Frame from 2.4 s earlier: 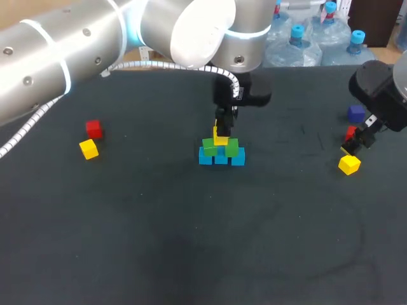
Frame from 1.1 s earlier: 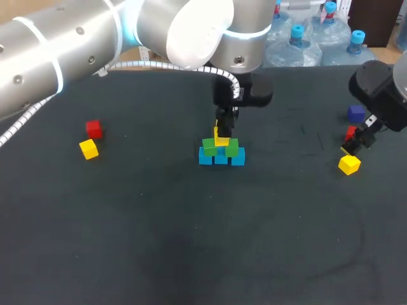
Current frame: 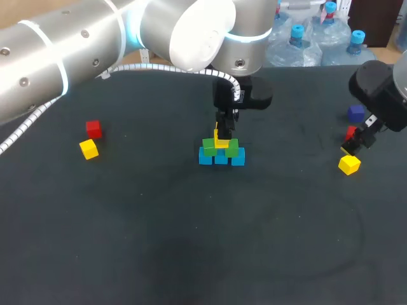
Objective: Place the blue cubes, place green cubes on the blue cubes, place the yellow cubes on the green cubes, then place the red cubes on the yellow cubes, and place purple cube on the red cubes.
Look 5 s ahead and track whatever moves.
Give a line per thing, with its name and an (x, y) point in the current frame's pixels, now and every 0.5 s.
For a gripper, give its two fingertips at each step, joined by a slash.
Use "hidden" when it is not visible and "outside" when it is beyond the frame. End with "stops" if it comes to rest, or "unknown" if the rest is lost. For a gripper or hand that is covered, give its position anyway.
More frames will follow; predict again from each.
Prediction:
robot's left gripper: (221, 132)/(222, 141) (221, 132)/(222, 141) (221, 132)/(222, 142) (222, 121)/(224, 148) (207, 95)/(209, 125) (171, 93)/(181, 126) (134, 99)/(152, 130) (112, 106)/(129, 138) (112, 112)/(130, 143) (72, 114)/(95, 141) (67, 124)/(88, 148)

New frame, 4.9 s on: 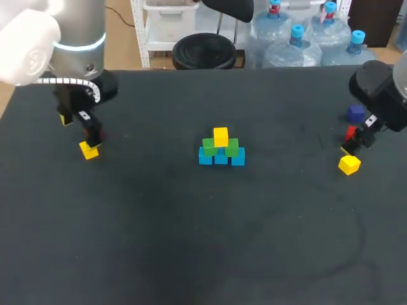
yellow cube: (89, 149) (89, 149) (89, 149) (89, 149) (89, 149) (88, 148) (89, 146) (107, 138) (132, 132) (151, 131) (164, 131)
robot's left gripper: (68, 123)/(89, 148) (75, 129)/(89, 152) (79, 138)/(91, 164) (81, 141)/(93, 167) (79, 136)/(92, 160) (81, 137)/(90, 152) (84, 142)/(88, 149) (109, 133)/(111, 143) (130, 124)/(131, 134) (153, 124)/(153, 135) (167, 125)/(167, 136)

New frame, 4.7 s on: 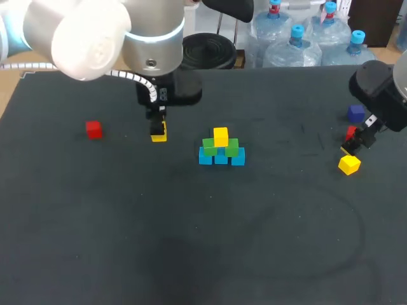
yellow cube: (158, 132) (169, 130) (179, 129) (178, 130) (189, 133) (199, 133) (199, 132) (201, 131) (204, 133) (206, 135) (205, 137)
robot's left gripper: (158, 124)/(158, 135) (173, 123)/(173, 134) (179, 121)/(178, 132) (178, 121)/(177, 133) (190, 125)/(189, 137) (201, 125)/(199, 136) (200, 125)/(200, 135) (201, 124)/(201, 133) (205, 125)/(205, 134) (206, 128)/(206, 137) (206, 130)/(206, 139)

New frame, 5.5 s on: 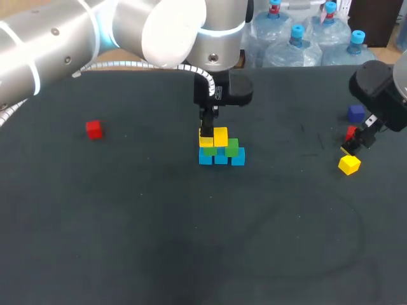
robot's left gripper: (207, 131)/(206, 140) (206, 131)/(206, 140) (207, 123)/(206, 149) (210, 117)/(208, 143) (190, 89)/(190, 117) (150, 95)/(160, 128) (142, 104)/(155, 139) (133, 120)/(150, 154) (122, 96)/(141, 131) (112, 99)/(131, 136) (112, 99)/(131, 136)
robot's right gripper: (348, 151)/(375, 124) (348, 151)/(375, 124) (348, 151)/(375, 124) (348, 151)/(375, 124) (348, 151)/(375, 124) (348, 151)/(375, 124) (348, 151)/(375, 124) (348, 151)/(375, 124) (348, 151)/(375, 124) (348, 151)/(375, 124) (349, 134)/(375, 101)

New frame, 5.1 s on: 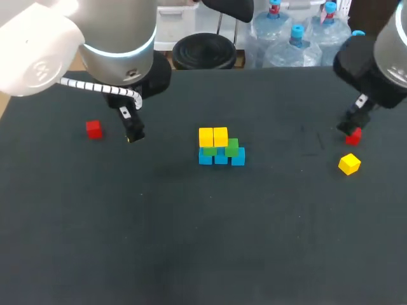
yellow cube: (349, 165) (349, 165) (349, 165) (349, 165) (349, 165) (348, 166) (338, 149) (326, 128) (305, 117) (284, 118) (272, 123)
robot's right gripper: (347, 129)/(373, 94) (341, 134)/(369, 108) (332, 149)/(358, 129) (339, 162)/(366, 145) (343, 170)/(365, 156) (344, 169)/(356, 162) (342, 160)/(350, 153) (327, 132)/(330, 122) (312, 116)/(312, 106) (284, 119)/(283, 109) (269, 129)/(266, 119)

